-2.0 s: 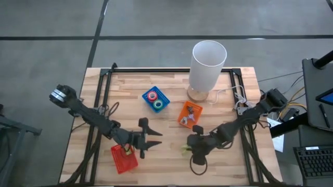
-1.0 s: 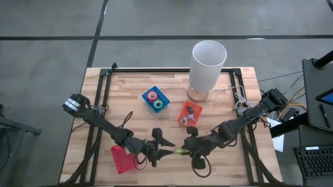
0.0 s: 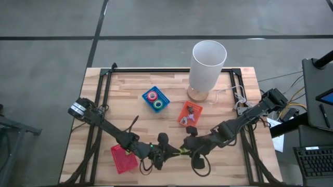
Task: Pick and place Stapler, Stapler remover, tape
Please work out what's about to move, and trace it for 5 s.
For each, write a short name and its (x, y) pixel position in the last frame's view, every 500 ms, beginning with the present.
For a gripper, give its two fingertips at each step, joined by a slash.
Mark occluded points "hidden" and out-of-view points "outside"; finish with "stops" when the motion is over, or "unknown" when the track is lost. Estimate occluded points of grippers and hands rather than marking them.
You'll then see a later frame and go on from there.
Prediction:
small green stapler: (179, 152) (174, 149) (151, 149) (126, 154) (123, 154) stops
small green stapler: (185, 151) (185, 151) (185, 151) (185, 151) (185, 151) (185, 151) (185, 151) (185, 151) (185, 151) (181, 149) (173, 144)
robot's left gripper: (180, 152)/(180, 153) (178, 148)/(178, 150) (156, 146)/(156, 148) (131, 156)/(131, 159) (127, 154)/(127, 156) (131, 151)/(132, 156) (142, 152)/(139, 159) (143, 151)/(140, 158) (146, 142)/(145, 149) (147, 133)/(147, 139) (157, 139)/(157, 146)
robot's right gripper: (182, 154)/(181, 149) (183, 154)/(182, 148) (186, 152)/(185, 146) (188, 148)/(187, 143) (187, 148)/(187, 144) (187, 148)/(186, 142) (187, 151)/(186, 145) (187, 152)/(185, 147) (187, 151)/(186, 149) (180, 152)/(180, 151) (170, 141)/(170, 140)

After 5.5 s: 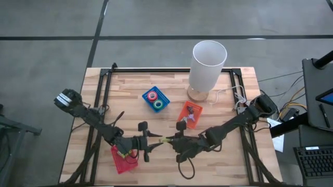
small green stapler: (164, 140) (163, 140) (164, 140) (153, 146) (130, 157) stops
robot's left gripper: (162, 137)/(163, 143) (163, 136)/(164, 142) (163, 139)/(163, 141) (153, 145)/(153, 147) (130, 157)/(130, 158) (128, 154)/(128, 157) (126, 154)/(125, 157) (142, 128)/(141, 131) (148, 126)/(148, 126) (141, 118)/(141, 118) (132, 115)/(131, 115)
robot's right gripper: (167, 140)/(167, 138) (166, 140)/(166, 138) (167, 140)/(167, 137) (175, 139)/(175, 135) (179, 138)/(179, 134) (179, 138)/(179, 134) (179, 137)/(179, 134) (178, 134)/(178, 134) (177, 128)/(177, 128) (197, 118)/(197, 118) (206, 116)/(206, 116)

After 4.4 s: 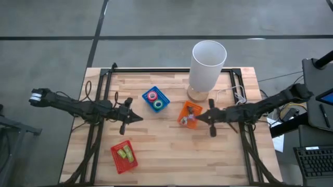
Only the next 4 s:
robot's left gripper: (143, 119)/(143, 119) (133, 115)/(133, 116) (128, 115)/(128, 116) (131, 117)/(131, 118) stops
robot's right gripper: (193, 118)/(193, 118) (205, 116)/(205, 116) stops

